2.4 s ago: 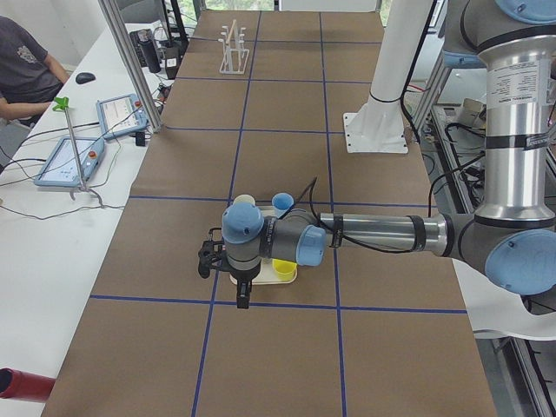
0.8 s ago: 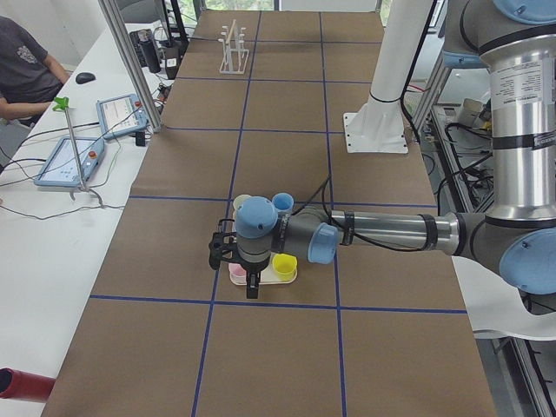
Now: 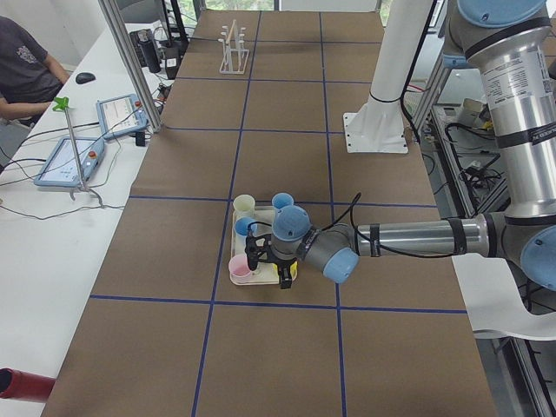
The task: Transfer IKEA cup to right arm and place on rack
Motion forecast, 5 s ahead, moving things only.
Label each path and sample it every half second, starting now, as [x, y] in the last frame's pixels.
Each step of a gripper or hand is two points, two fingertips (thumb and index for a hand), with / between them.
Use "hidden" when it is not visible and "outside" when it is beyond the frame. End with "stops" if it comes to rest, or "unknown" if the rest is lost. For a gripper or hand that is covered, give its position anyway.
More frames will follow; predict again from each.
bright yellow cup: [284, 268] [284, 268] [284, 268] [284, 268] [284, 269] [285, 269] [286, 270] [282, 258] [275, 235] [269, 212] [254, 188]
robot's left gripper: [282, 282]/[279, 255] [286, 280]/[283, 253] [290, 283]/[287, 259] [292, 286]/[290, 265] [294, 285]/[292, 268] [292, 282]/[291, 273] [291, 279]/[291, 279] [303, 274]/[303, 274] [300, 245]/[300, 244] [278, 220]/[278, 219] [259, 191]/[258, 190]
robot's right gripper: [263, 2]/outside [263, 1]/outside [263, 2]/outside [263, 3]/outside [263, 3]/outside [263, 3]/outside [263, 3]/outside [262, 3]/outside [262, 1]/outside [259, 3]/outside [247, 9]/[245, 5]

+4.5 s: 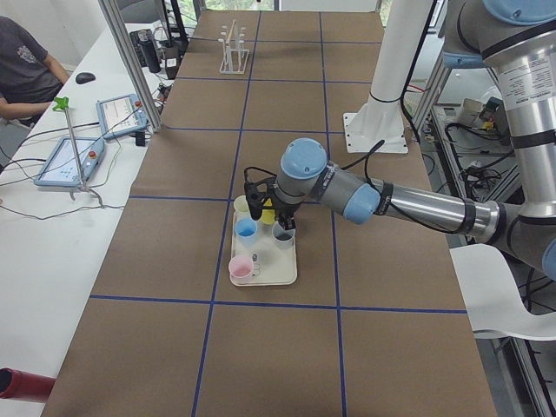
bright yellow cup: [268, 212] [254, 188] [240, 163] [233, 138] [229, 112] [237, 93] [246, 75] [253, 60] [256, 58] [260, 55] [263, 53]
robot's left gripper: [278, 219]/[278, 218] [259, 190]/[258, 190] [251, 169]/[251, 168] [245, 150]/[244, 149] [241, 118]/[241, 117] [247, 89]/[247, 88] [253, 77]/[253, 76] [261, 69]/[261, 69] [269, 67]/[268, 67] [270, 65]/[269, 64] [269, 62]/[269, 62]
robot's right gripper: [259, 4]/outside [247, 9]/[245, 5] [237, 20]/[236, 17] [233, 31]/[236, 32] [235, 41]/[240, 49] [242, 44]/[248, 59] [245, 41]/[252, 59] [246, 41]/[254, 60] [247, 42]/[255, 61] stops

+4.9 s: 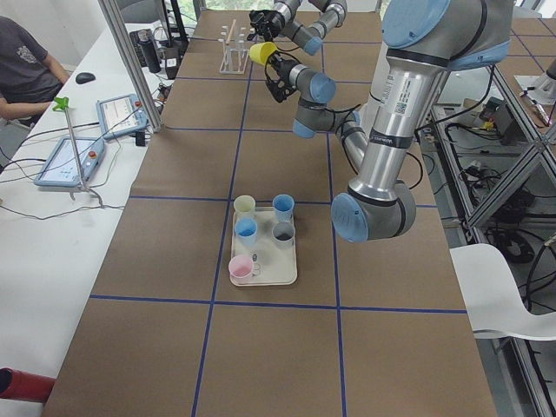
bright yellow cup: [263, 53] [262, 52] [261, 51] [261, 51] [261, 52] [261, 52] [252, 45] [238, 35] [232, 27] [237, 18] [243, 8]
pointing human hand: outside outside [26, 267]/[78, 241] [48, 291]/[98, 268] outside outside outside outside outside outside outside
robot's left gripper: [269, 62]/[269, 62] [269, 61]/[269, 61] [268, 60]/[268, 59] [267, 60]/[267, 60] [267, 60]/[267, 59] [269, 62]/[265, 54] [274, 69]/[263, 49] [269, 72]/[260, 51] [263, 86]/[259, 61] [264, 102]/[260, 78] [269, 113]/[263, 91]
robot's right gripper: [250, 42]/[258, 62] [251, 43]/[259, 63] [253, 45]/[261, 64] [254, 44]/[262, 64] [253, 44]/[262, 64] [253, 48]/[260, 63] [244, 40]/[250, 55] [229, 27]/[234, 41] [218, 23]/[223, 31] [223, 16]/[226, 16] [238, 6]/[238, 0]

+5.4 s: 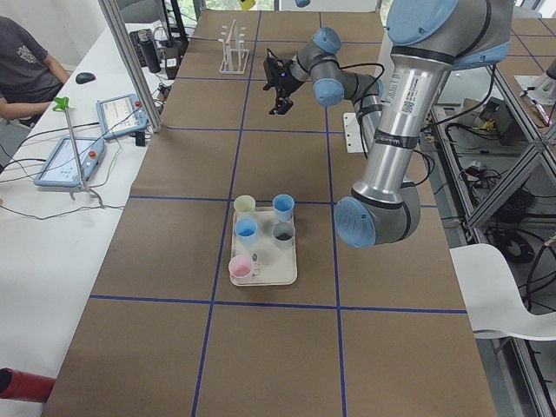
bright yellow cup: [247, 2] [247, 8] [247, 13] [245, 14] [244, 16] [242, 17] [241, 18] [239, 18] [238, 16] stops
human hand with wristwatch on the right: outside outside outside outside [3, 25]/[0, 30] [16, 46]/[16, 51] [34, 72]/[36, 79] [50, 83]/[53, 89] [30, 97]/[33, 104] [9, 103]/[10, 113] [6, 99]/[4, 110]
robot's right gripper: [241, 2]/outside [241, 9]/[242, 2] [242, 15]/[242, 7] [240, 16]/[239, 8] [240, 20]/[239, 12] [240, 22]/[239, 14] [237, 23]/[236, 15] [235, 22]/[235, 14] stops

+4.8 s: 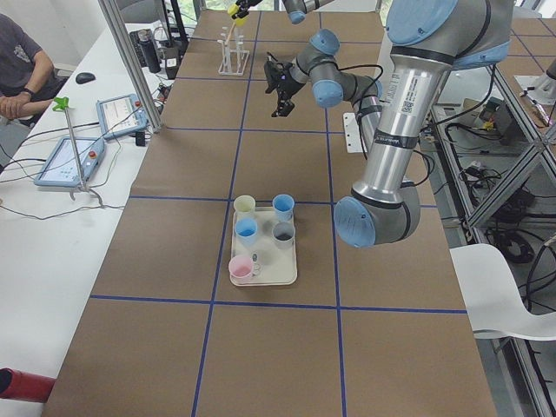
bright yellow cup: [237, 15] [237, 12] [237, 9] [238, 10] [241, 13] [242, 17] [241, 18] [241, 20] [241, 24] [243, 28] [245, 33]
human hand with wristwatch on the right: [5, 101]/[4, 112] [7, 96]/[5, 107] [9, 92]/[6, 102] stops

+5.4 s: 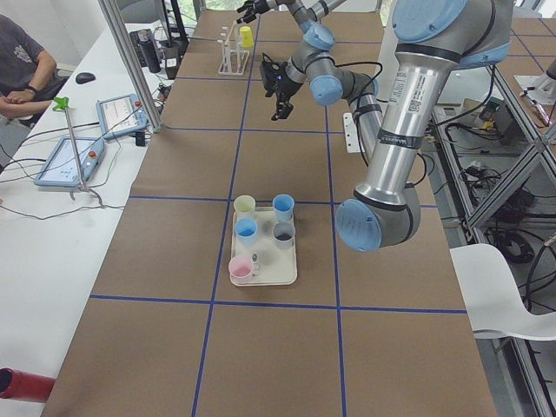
human hand with wristwatch on the right: [12, 93]/[9, 101] [12, 93]/[8, 100] [11, 93]/[7, 99] [14, 94]/[10, 101] [20, 97]/[18, 105] [26, 101]/[26, 108] outside outside outside outside outside
robot's left gripper: [272, 123]/[267, 103] [273, 153]/[270, 134] [282, 182]/[280, 163] [294, 205]/[293, 184] [306, 221]/[303, 198] [294, 239]/[289, 215] [288, 240]/[283, 216] [289, 245]/[285, 222] [285, 246]/[283, 224] [289, 248]/[287, 227] [290, 251]/[288, 235]
robot's right gripper: [237, 22]/[237, 13] [239, 26]/[239, 18] [241, 31]/[240, 29] [242, 34]/[242, 36] [245, 39]/[246, 43] [248, 42]/[250, 46] [251, 43]/[253, 48] stops

